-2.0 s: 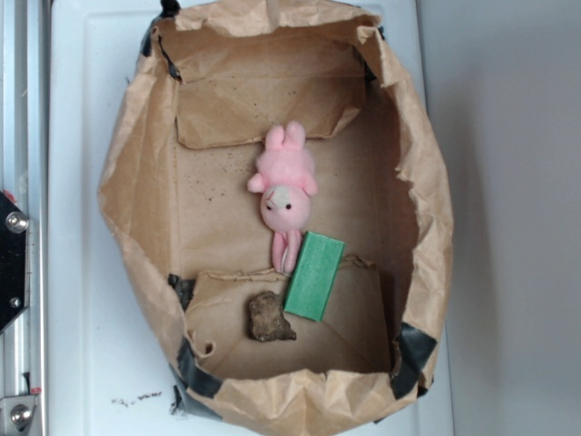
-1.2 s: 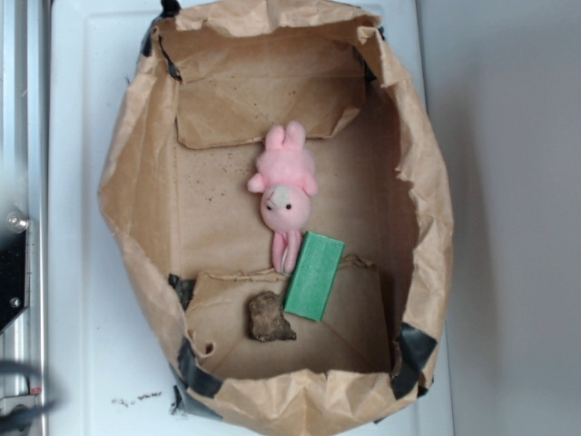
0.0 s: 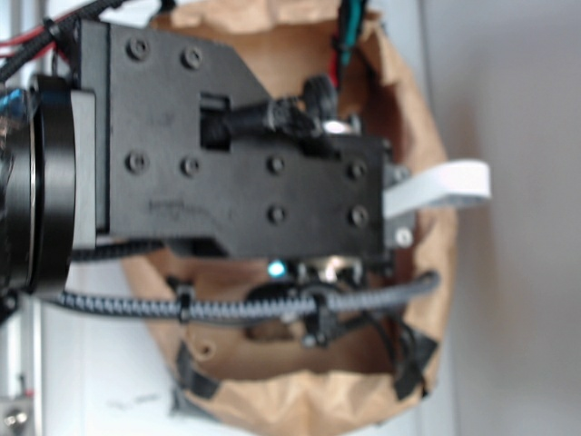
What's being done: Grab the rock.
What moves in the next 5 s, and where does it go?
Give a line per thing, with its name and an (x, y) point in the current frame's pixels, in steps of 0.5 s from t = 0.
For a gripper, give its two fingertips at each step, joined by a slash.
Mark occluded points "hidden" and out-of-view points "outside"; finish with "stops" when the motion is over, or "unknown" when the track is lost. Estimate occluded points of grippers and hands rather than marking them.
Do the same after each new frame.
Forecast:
robot gripper: (286, 177)/(298, 277) (273, 188)/(286, 287) (252, 195)/(271, 292) (252, 195)/(271, 292) (254, 241)/(283, 327) (260, 244)/(289, 331) (268, 254)/(294, 334) (253, 254)/(279, 341) (227, 250)/(256, 343) (253, 269)/(281, 351) (263, 272)/(289, 352)

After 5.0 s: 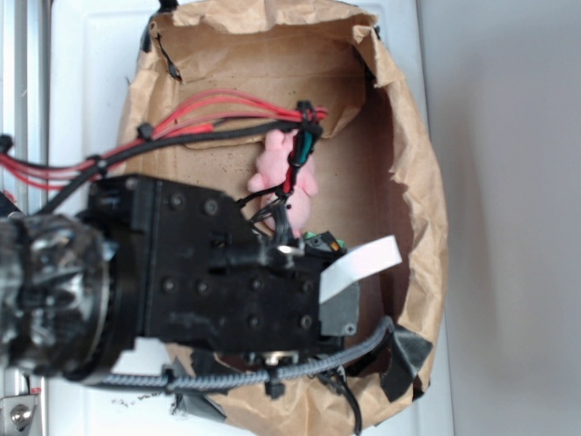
robot gripper: (263, 272)/(289, 352) (269, 276)/(293, 353) (275, 280)/(298, 354) (273, 287)/(293, 356) (268, 295)/(281, 359) (258, 291)/(272, 357) (241, 282)/(263, 354) (246, 272)/(272, 349) (245, 273)/(270, 347) (248, 281)/(270, 345) (263, 298)/(274, 338)

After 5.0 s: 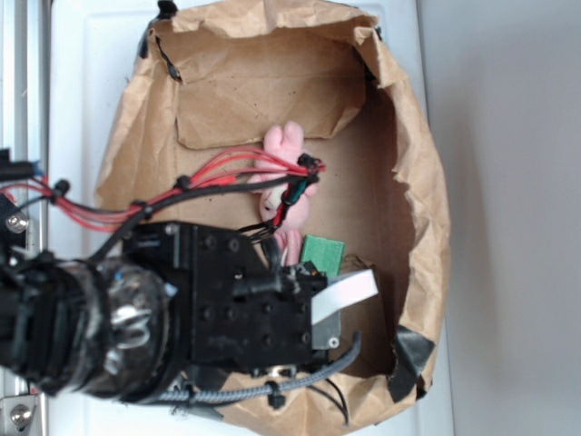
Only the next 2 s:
robot gripper: (263, 298)/(274, 338) (294, 243)/(304, 282) (300, 180)/(309, 220) (272, 111)/(281, 154) (227, 159)/(235, 205)

